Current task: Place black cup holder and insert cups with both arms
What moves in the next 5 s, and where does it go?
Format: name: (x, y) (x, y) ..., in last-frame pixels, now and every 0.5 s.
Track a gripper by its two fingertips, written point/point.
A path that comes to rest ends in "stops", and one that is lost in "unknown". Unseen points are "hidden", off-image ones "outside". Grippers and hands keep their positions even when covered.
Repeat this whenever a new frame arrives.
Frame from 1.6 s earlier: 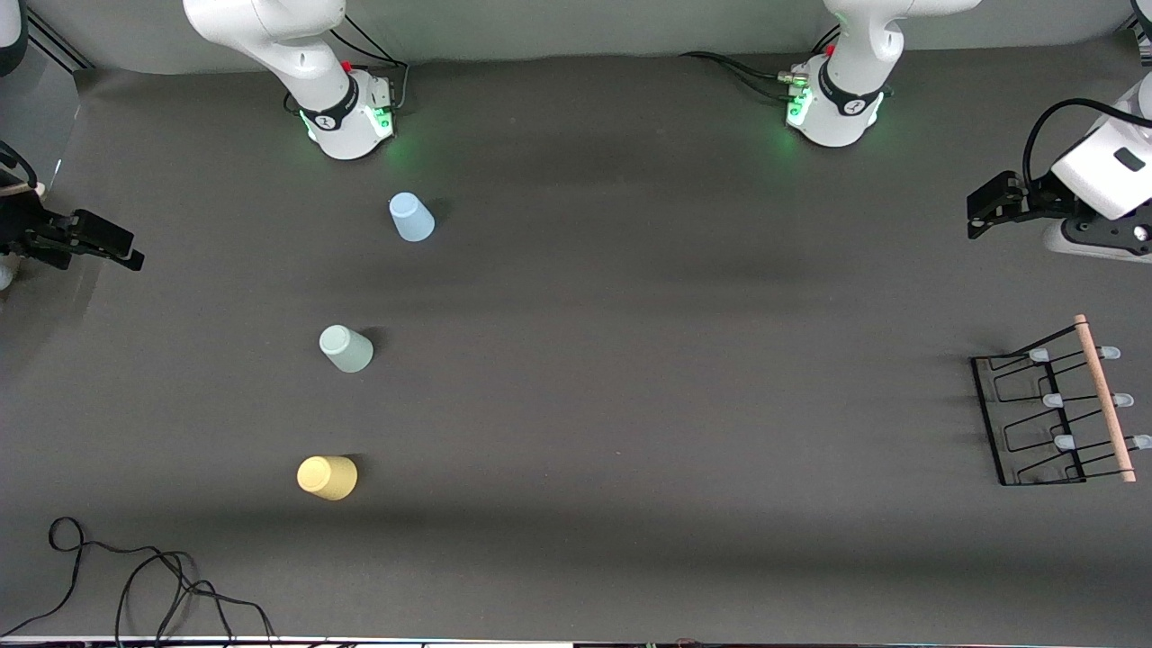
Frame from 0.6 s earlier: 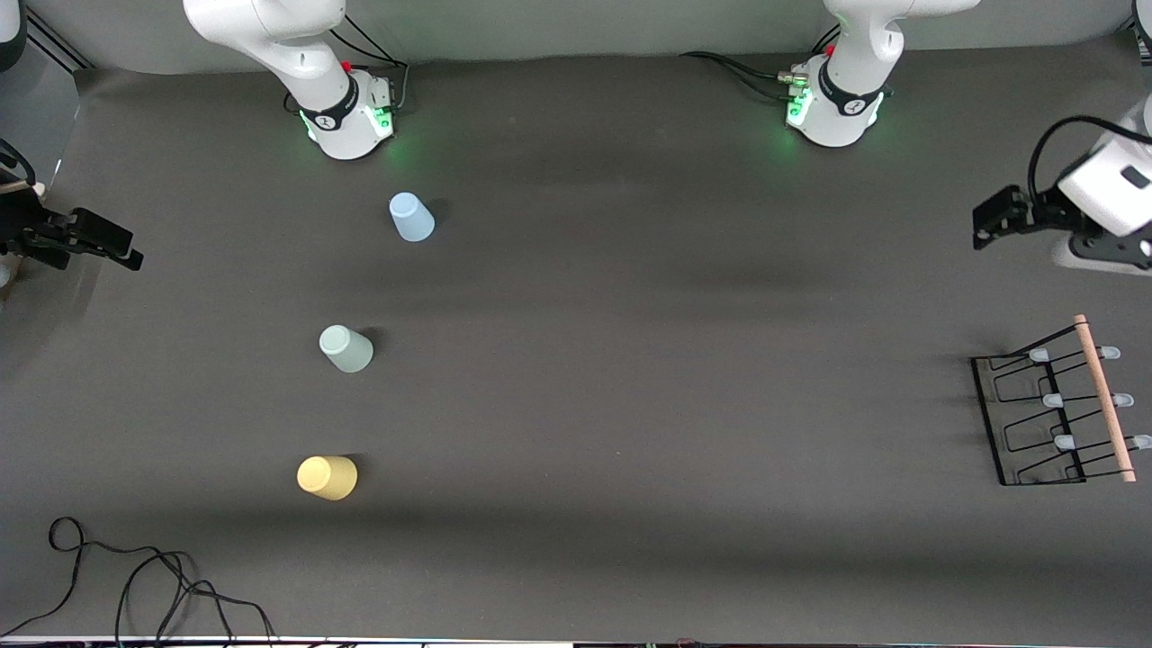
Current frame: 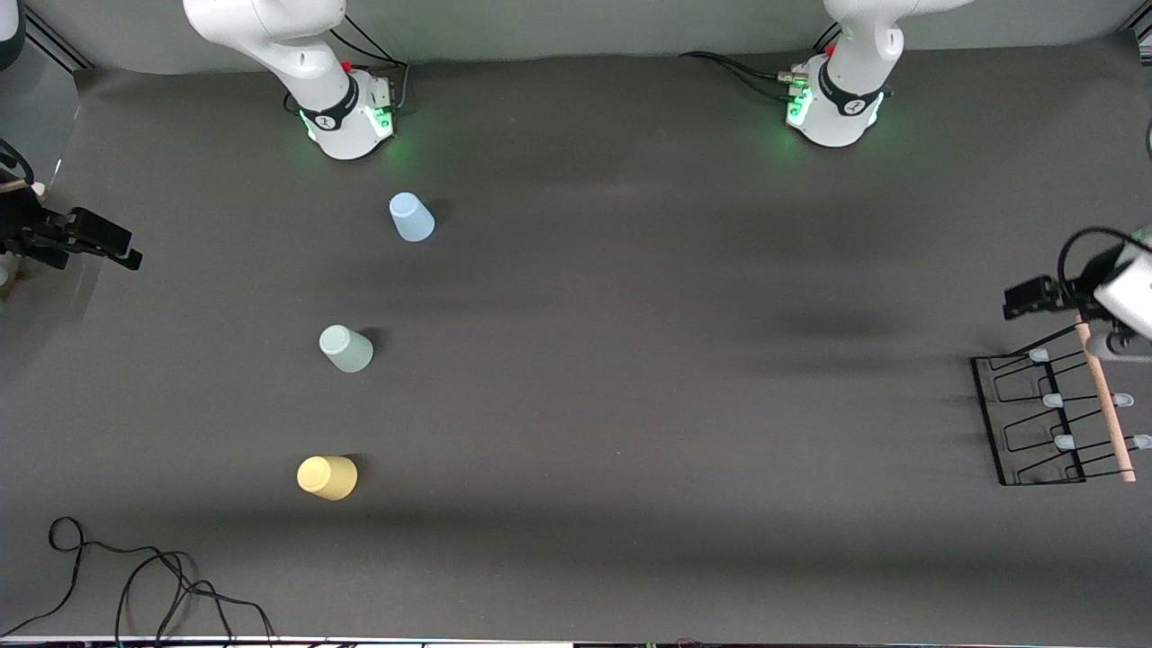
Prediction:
black wire cup holder with wooden handle: (1058, 407) (1058, 407) (1058, 407) (1053, 405) (1064, 412) (956, 428) (767, 397) (641, 365) (605, 342) (599, 336) (596, 341)
robot's left gripper: (1010, 315)/(1081, 317) (1041, 362)/(1106, 364) (1054, 368)/(1113, 370) (1066, 369)/(1086, 371) (1088, 376)/(1100, 377) (975, 388)/(986, 388) (761, 349)/(772, 349) (642, 319)/(652, 318) (603, 298)/(612, 298) (591, 293)/(600, 293) (588, 296)/(604, 296)

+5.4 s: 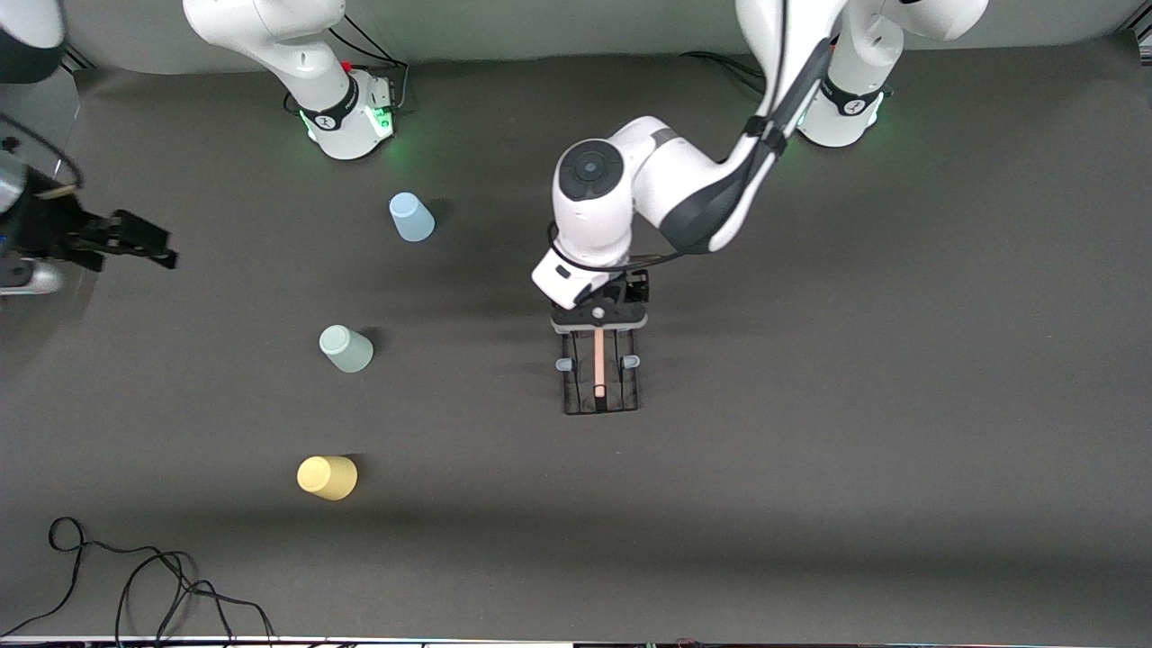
pale green cup: (346, 347) (346, 347) (346, 347) (346, 347) (344, 350) (333, 289) (337, 240) (419, 255) (502, 270) (558, 283) (560, 289)
robot's left gripper: (576, 311)/(624, 309) (659, 326)/(723, 318) (848, 328)/(920, 326) (943, 280)/(1017, 285) (967, 260)/(1045, 265) (971, 258)/(1049, 263) (969, 257)/(1046, 262) (967, 257)/(1044, 263) (965, 259)/(1040, 264) stops
robot's right gripper: (107, 264)/(174, 262) (184, 271)/(246, 265) (271, 316)/(322, 311) (308, 343)/(355, 338) (318, 346)/(350, 342) (246, 281)/(285, 278) (330, 215)/(370, 226) (503, 204)/(533, 227) (536, 241)/(562, 266) (544, 270)/(568, 294) (538, 272)/(571, 306)

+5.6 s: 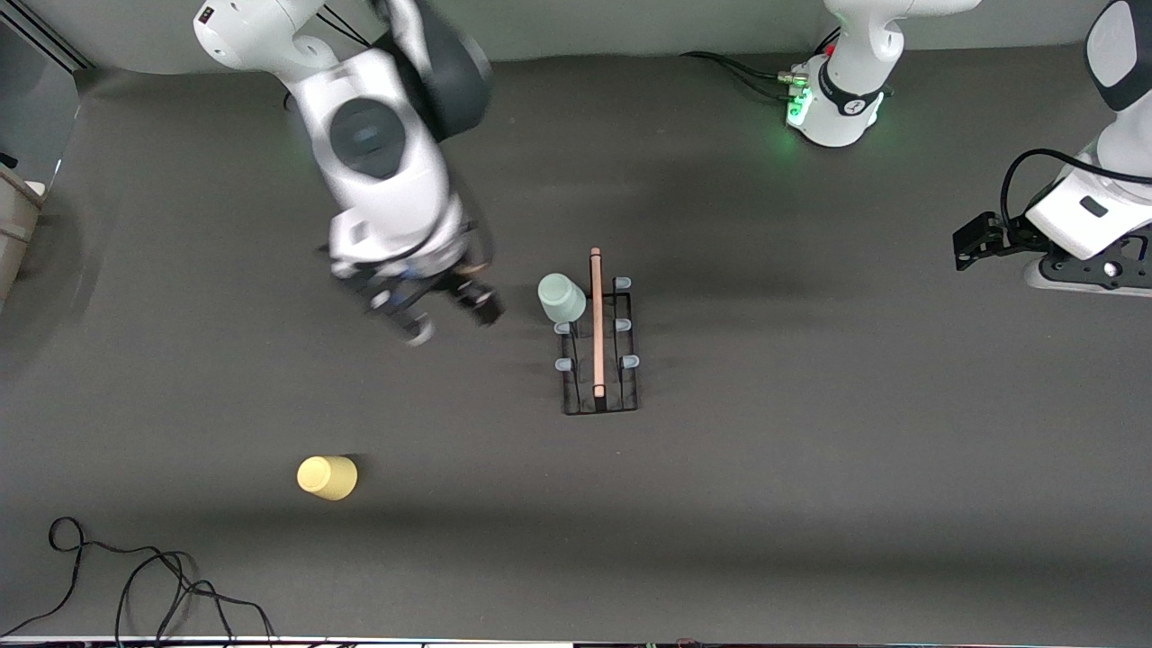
yellow cup: (328, 477) (328, 477) (328, 477) (328, 477) (321, 475) (319, 430) (327, 358) (499, 331) (567, 333) (566, 349) (565, 365)
robot's right gripper: (434, 283)/(482, 318) (235, 384)/(295, 394) (253, 451)/(310, 449) (282, 475)/(333, 471) (298, 479)/(332, 476) (231, 433)/(271, 433) (302, 344)/(340, 362) (478, 311)/(504, 341) (553, 312)/(574, 343) (546, 337)/(567, 367) (549, 351)/(570, 382)

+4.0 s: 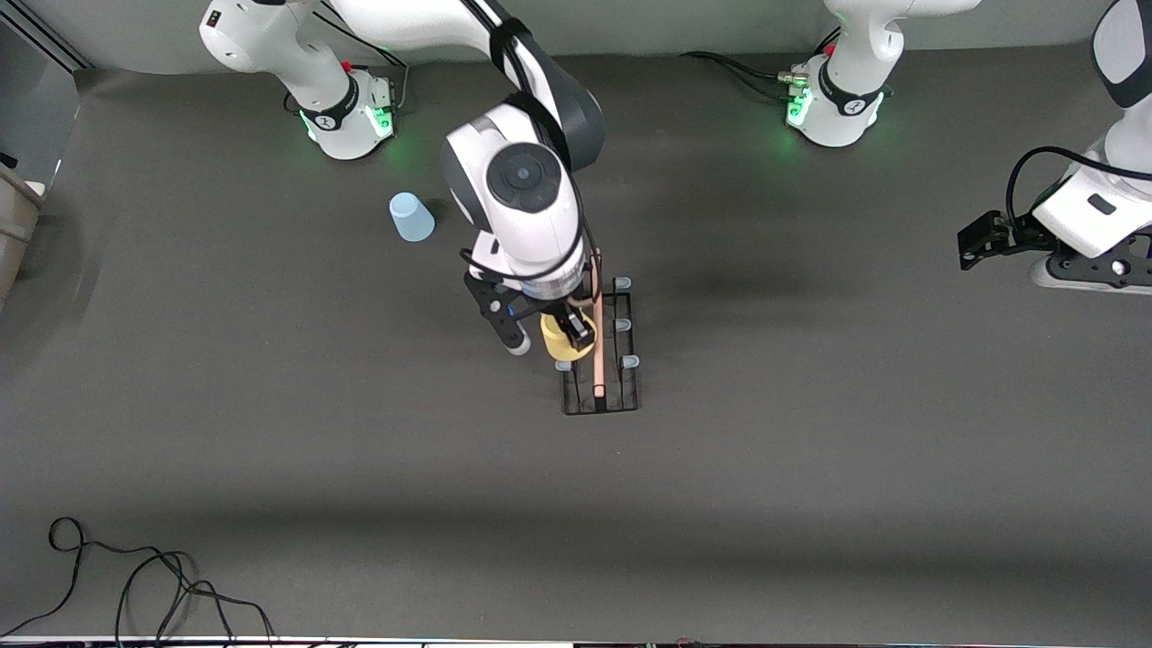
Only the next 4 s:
yellow cup: (567, 333) (566, 349) (565, 365) stops
robot's left gripper: (966, 264)/(1040, 269) (965, 265)/(1039, 270) (965, 266)/(1039, 271) (964, 267)/(1037, 272) (963, 268)/(1037, 273) (971, 265)/(1046, 269) (993, 259)/(1069, 261) (988, 260)/(1064, 259) (983, 260)/(1058, 259)
robot's right gripper: (553, 311)/(574, 342) (546, 336)/(566, 366) (549, 351)/(570, 382) (548, 331)/(578, 374) (457, 257)/(503, 300) (297, 240)/(356, 269) (158, 247)/(226, 258) (62, 261)/(135, 259) (60, 261)/(134, 259)

